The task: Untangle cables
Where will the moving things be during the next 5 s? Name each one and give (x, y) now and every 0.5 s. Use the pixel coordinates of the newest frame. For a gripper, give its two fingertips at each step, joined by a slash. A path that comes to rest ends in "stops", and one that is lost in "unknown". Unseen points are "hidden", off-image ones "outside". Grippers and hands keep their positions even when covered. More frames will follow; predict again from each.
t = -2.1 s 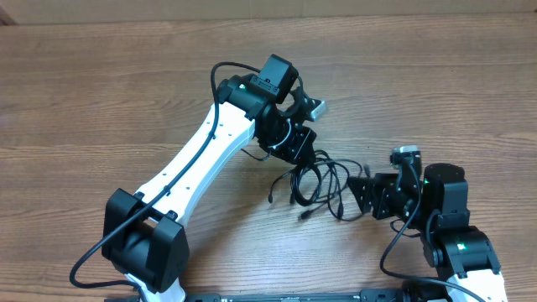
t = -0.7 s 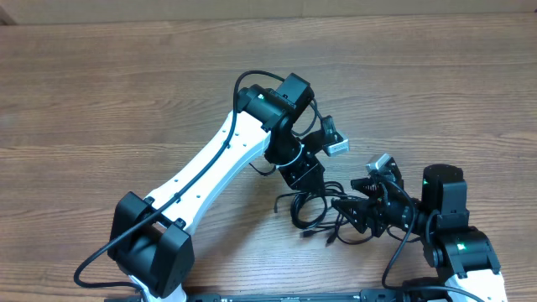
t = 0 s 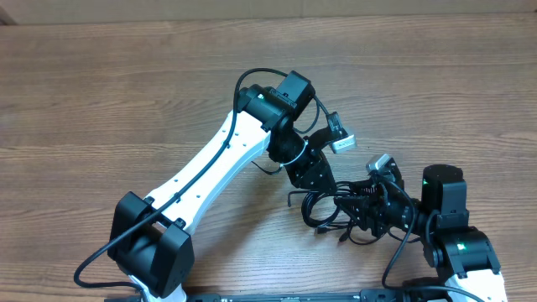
tangled black cables: (333, 211) (335, 208) (318, 198) (326, 206) (328, 208) (329, 207) (325, 195) (319, 187) (318, 190) (322, 197) (326, 203)
robot's left gripper: (335, 191)/(335, 191) (333, 182)/(333, 182) (319, 175)/(319, 175) (329, 184)/(329, 184) (332, 185)/(333, 186) (332, 182)/(332, 182) (309, 168)/(309, 168) (305, 166)/(306, 166) (316, 177)/(317, 177) (323, 187)/(323, 187) (335, 184)/(335, 184)
robot's right gripper: (337, 200)/(348, 188) (340, 196)/(351, 186) (343, 194)/(353, 185) (339, 197)/(359, 181) (346, 191)/(352, 186) (349, 189)/(350, 188) (355, 183)/(357, 183) (375, 180)/(379, 180) (354, 186)/(378, 181) (347, 201)/(367, 188) (345, 205)/(358, 193)

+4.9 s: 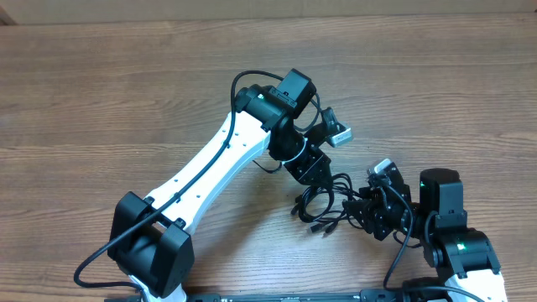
tangled black cables: (325, 203) (329, 200) (329, 198) (332, 197) (322, 195) (316, 194) (314, 193) (312, 193) (323, 198) (326, 190) (328, 190)
robot's left gripper: (331, 185)/(332, 185) (344, 186)/(344, 186) (344, 186)/(344, 186) (339, 183)/(339, 183) (307, 169)/(307, 169) (283, 168)/(283, 168) (278, 166)/(279, 166) (287, 167)/(287, 167) (326, 183)/(326, 183) (336, 174)/(336, 174) (340, 171)/(340, 171)
robot's right gripper: (345, 205)/(358, 193) (344, 206)/(358, 194) (345, 205)/(356, 195) (351, 198)/(351, 198) (351, 198)/(351, 198) (354, 197)/(354, 197) (354, 197)/(358, 195) (349, 201)/(363, 192) stops

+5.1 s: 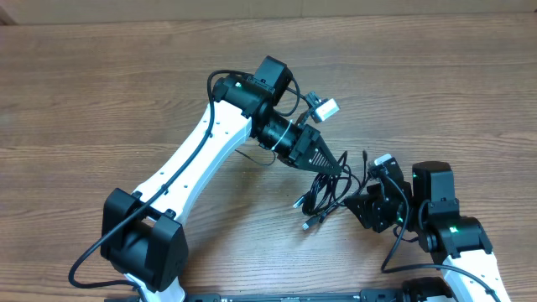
tangled black cables: (328, 190) (334, 203) (337, 206) (334, 200) (320, 185) (308, 182) (318, 189) (329, 196) (337, 205) stops
robot's left gripper: (340, 171)/(340, 171) (353, 188)/(353, 188) (353, 187)/(353, 187) (341, 178)/(341, 178) (297, 150)/(298, 150) (291, 150)/(291, 150) (304, 152)/(304, 151) (337, 174)/(337, 174) (351, 187)/(351, 187) (356, 191)/(356, 191) (355, 191)/(356, 190)
robot's right gripper: (347, 202)/(366, 191) (346, 203)/(368, 190) (356, 196)/(359, 194) (357, 195)/(357, 195) (357, 195)/(357, 195) (354, 197)/(361, 193) (349, 200)/(365, 191) (346, 202)/(369, 189) (348, 201)/(367, 190) stops

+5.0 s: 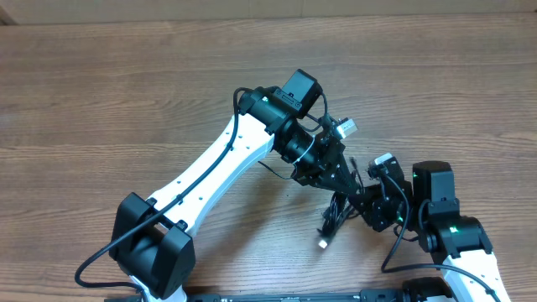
tangled black cables: (341, 206) (341, 209) (341, 208) (344, 205) (343, 200) (332, 190) (341, 203) (349, 208) stops
robot's left gripper: (355, 191)/(356, 190) (356, 191)/(356, 190) (356, 189)/(356, 189) (354, 186)/(354, 186) (345, 173)/(345, 173) (336, 165)/(336, 165) (357, 188)/(357, 188) (365, 192)/(365, 192) stops
robot's right gripper: (351, 199)/(364, 191) (355, 197)/(361, 194) (356, 196)/(359, 194) (364, 194)/(366, 193) (366, 193)/(369, 193) (353, 198)/(376, 189) (349, 200)/(372, 189) (355, 195)/(365, 191) (358, 191)/(362, 189) (358, 190)/(361, 189) (352, 189)/(364, 183)

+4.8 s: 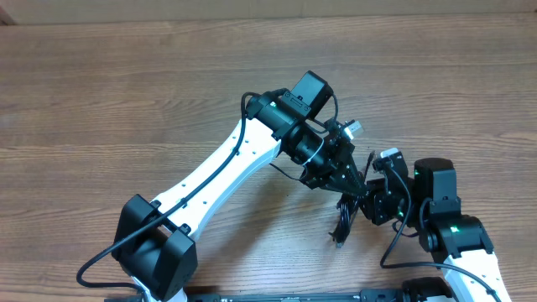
tangled black cables: (350, 206) (349, 211) (349, 211) (346, 209) (342, 208) (336, 206) (319, 198) (309, 197) (307, 199) (322, 211) (321, 218)
robot's left gripper: (365, 192)/(365, 192) (369, 198)/(369, 198) (369, 198)/(369, 198) (369, 192)/(369, 192) (368, 189)/(369, 189) (360, 178)/(360, 178) (308, 142)/(309, 142) (273, 161)/(273, 160) (278, 167)/(278, 167) (325, 189)/(325, 189) (332, 208)/(332, 208)
robot's right gripper: (352, 192)/(366, 185) (356, 186)/(359, 185) (353, 186)/(363, 181) (349, 176)/(363, 165) (342, 179)/(347, 172) (348, 181)/(348, 181) (350, 186)/(350, 186) (352, 189)/(354, 187) (357, 188)/(374, 179) (346, 194)/(374, 181) (341, 189)/(374, 172)

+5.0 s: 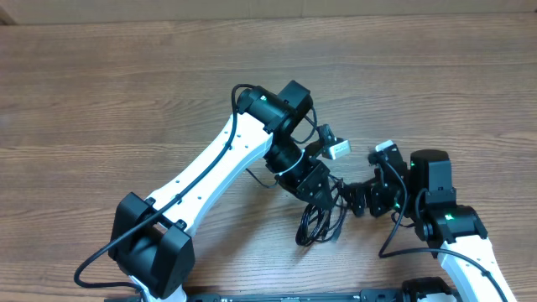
tangled black cables: (321, 218) (318, 212) (315, 206) (313, 196) (313, 182) (314, 172) (308, 161) (305, 159) (300, 164) (300, 166) (304, 169)
robot's left gripper: (332, 208)/(332, 208) (329, 213)/(329, 213) (332, 188)/(332, 188) (309, 164)/(309, 164) (318, 138)/(318, 138) (323, 131)/(323, 131) (313, 121)/(313, 121) (305, 131)/(305, 131) (290, 139)/(290, 139) (290, 142)/(290, 142) (296, 148)/(297, 148)
robot's right gripper: (341, 189)/(374, 172) (340, 176)/(374, 163) (341, 186)/(374, 176) (330, 187)/(358, 173) (319, 196)/(334, 180) (320, 180)/(332, 186) (322, 174)/(334, 186) (321, 180)/(337, 177) (322, 188)/(339, 167) (320, 196)/(335, 163) (319, 190)/(324, 176)

